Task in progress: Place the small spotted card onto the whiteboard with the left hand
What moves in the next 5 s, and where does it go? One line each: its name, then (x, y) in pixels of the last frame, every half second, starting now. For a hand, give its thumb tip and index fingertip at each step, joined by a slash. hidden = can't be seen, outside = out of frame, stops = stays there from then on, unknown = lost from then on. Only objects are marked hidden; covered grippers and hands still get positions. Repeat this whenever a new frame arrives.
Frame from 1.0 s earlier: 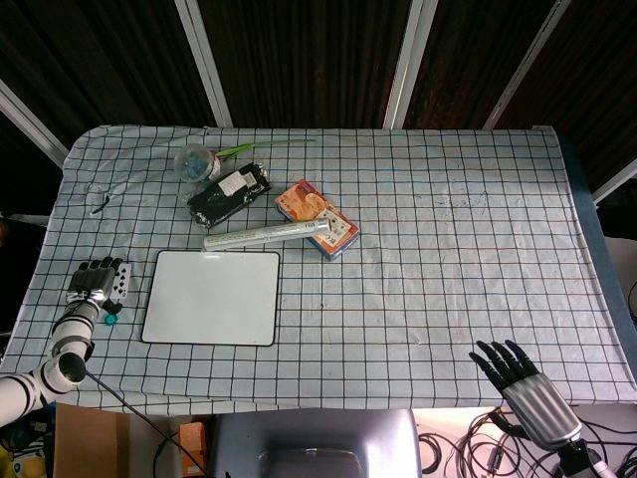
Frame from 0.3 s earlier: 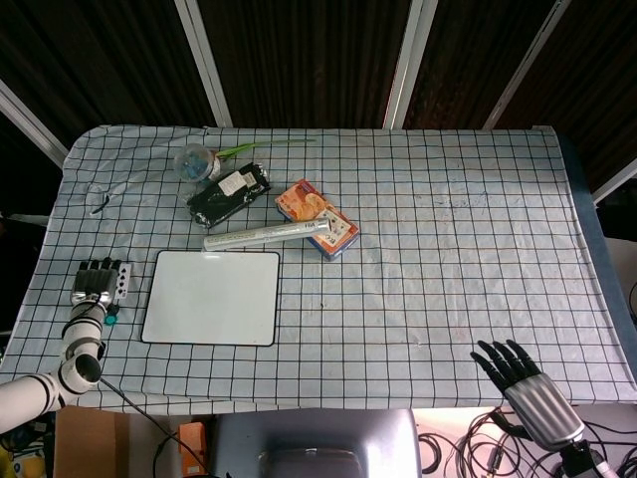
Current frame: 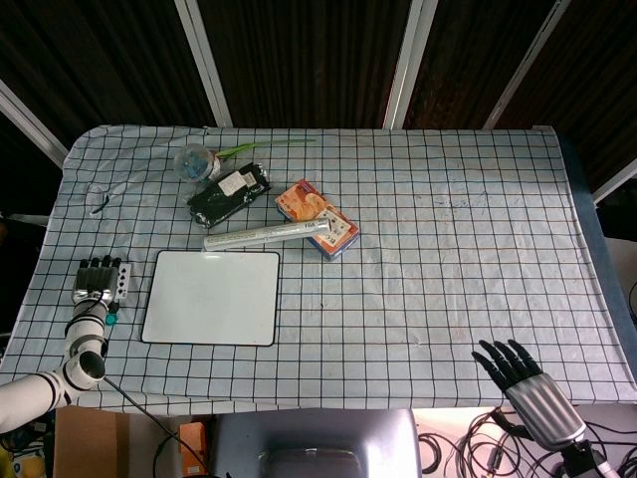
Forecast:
black-spotted playing card: (116, 281) (116, 281) (116, 282) (119, 281) (125, 276) (182, 275) (212, 290) stops
left robot hand: (117, 304)/(119, 260) (116, 302)/(119, 262) (116, 301)/(120, 263) (118, 301)/(121, 261) (125, 296)/(127, 255) (180, 296)/(189, 253) (205, 308)/(217, 260) (159, 306)/(170, 261) (118, 329)/(125, 292) (112, 334)/(118, 302) (111, 333)/(116, 306)

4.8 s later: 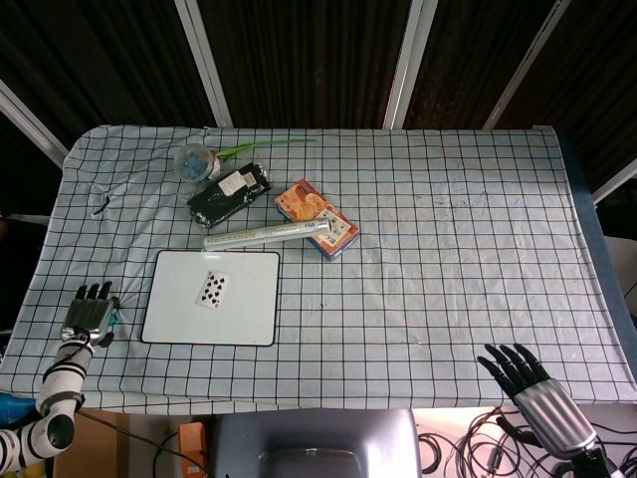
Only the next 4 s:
round teal magnet: (110, 320) (110, 323) (108, 325) (128, 308) (154, 290) (207, 280) (210, 285) stops
left robot hand: (111, 334)/(117, 303) (110, 332)/(114, 312) (108, 332)/(112, 316) (127, 316)/(132, 298) (154, 298)/(158, 280) (207, 288)/(211, 270) (209, 293)/(213, 276) (215, 296)/(226, 263) (164, 328)/(175, 277)

